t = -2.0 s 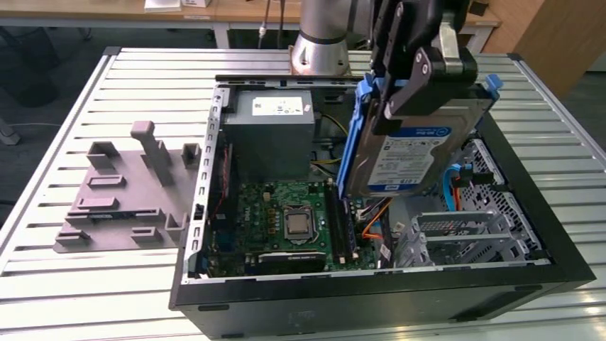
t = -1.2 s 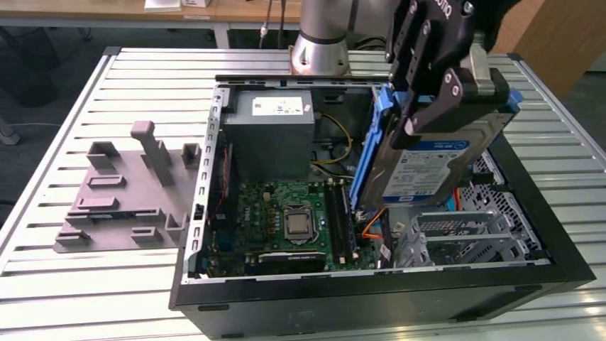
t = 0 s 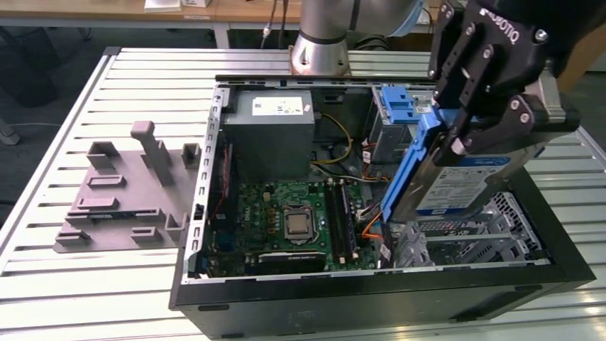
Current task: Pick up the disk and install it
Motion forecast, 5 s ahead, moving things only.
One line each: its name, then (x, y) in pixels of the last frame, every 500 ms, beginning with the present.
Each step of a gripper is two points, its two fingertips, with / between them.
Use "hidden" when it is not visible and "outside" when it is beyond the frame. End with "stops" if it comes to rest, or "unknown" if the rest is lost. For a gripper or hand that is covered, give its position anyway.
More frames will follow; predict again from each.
hard drive in blue caddy: (460, 168) (467, 168) (474, 169) (482, 170) (489, 170) (493, 171) (495, 176) (496, 180) stops
gripper: (433, 137)/(443, 160) (444, 138)/(455, 161) (447, 138)/(458, 161) (458, 138)/(469, 161) (468, 139)/(481, 162) (475, 141)/(488, 163) (477, 147)/(490, 170) (480, 150)/(492, 173) (482, 151)/(494, 174) stops

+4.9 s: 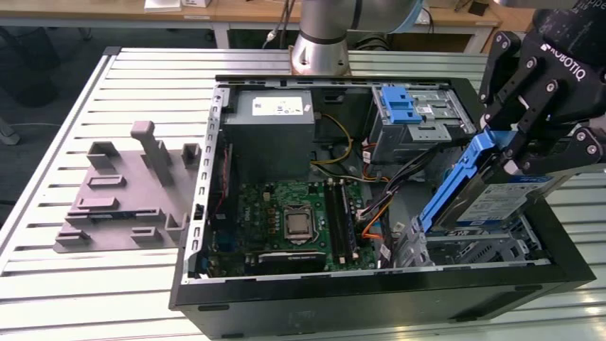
hard drive in blue caddy: (495, 184) (493, 186) (492, 187) (490, 188) (488, 189) (487, 190) (485, 191) (483, 192) (481, 193) (479, 194) (477, 196)
gripper: (480, 155)/(492, 177) (479, 157)/(491, 179) (477, 158)/(489, 181) (476, 160)/(488, 183) (475, 162)/(486, 185) (474, 164)/(485, 187) (472, 166)/(484, 189) (471, 168)/(482, 191) (470, 169)/(481, 191) (468, 172)/(479, 194) (466, 175)/(476, 197)

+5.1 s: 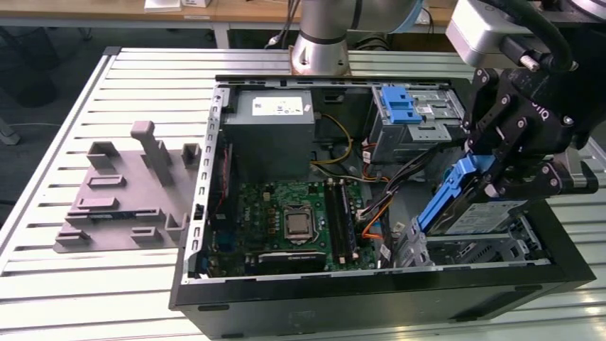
hard drive in blue caddy: (476, 196) (470, 206) (455, 232) stops
gripper: (466, 175)/(476, 197) (466, 175)/(476, 197) (462, 175)/(476, 203) (459, 180)/(471, 208) (458, 192)/(464, 206) (458, 202)/(458, 203) (457, 203)/(457, 204) (454, 208)/(454, 208) stops

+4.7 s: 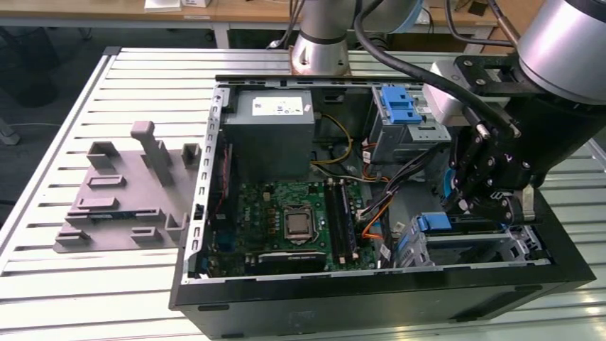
gripper: (453, 209)/(453, 209) (453, 209)/(453, 209) (461, 209)/(461, 209) (476, 208)/(476, 208) (491, 207)/(491, 207) (496, 204)/(497, 204) (493, 196)/(494, 197) (491, 188)/(491, 188) (488, 179)/(488, 179) stops

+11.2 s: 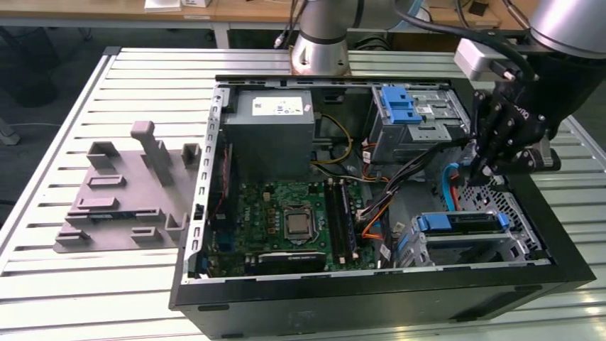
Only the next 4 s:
black power connector with red wires: (475, 180) (477, 188) (479, 195) (481, 199) (481, 202) (480, 204) (480, 207) stops
gripper: (474, 177)/(477, 181) (476, 185)/(479, 189) (480, 194)/(482, 198) (481, 197)/(483, 202) (481, 199)/(484, 203) (479, 199)/(482, 203) (481, 204)/(483, 208) stops

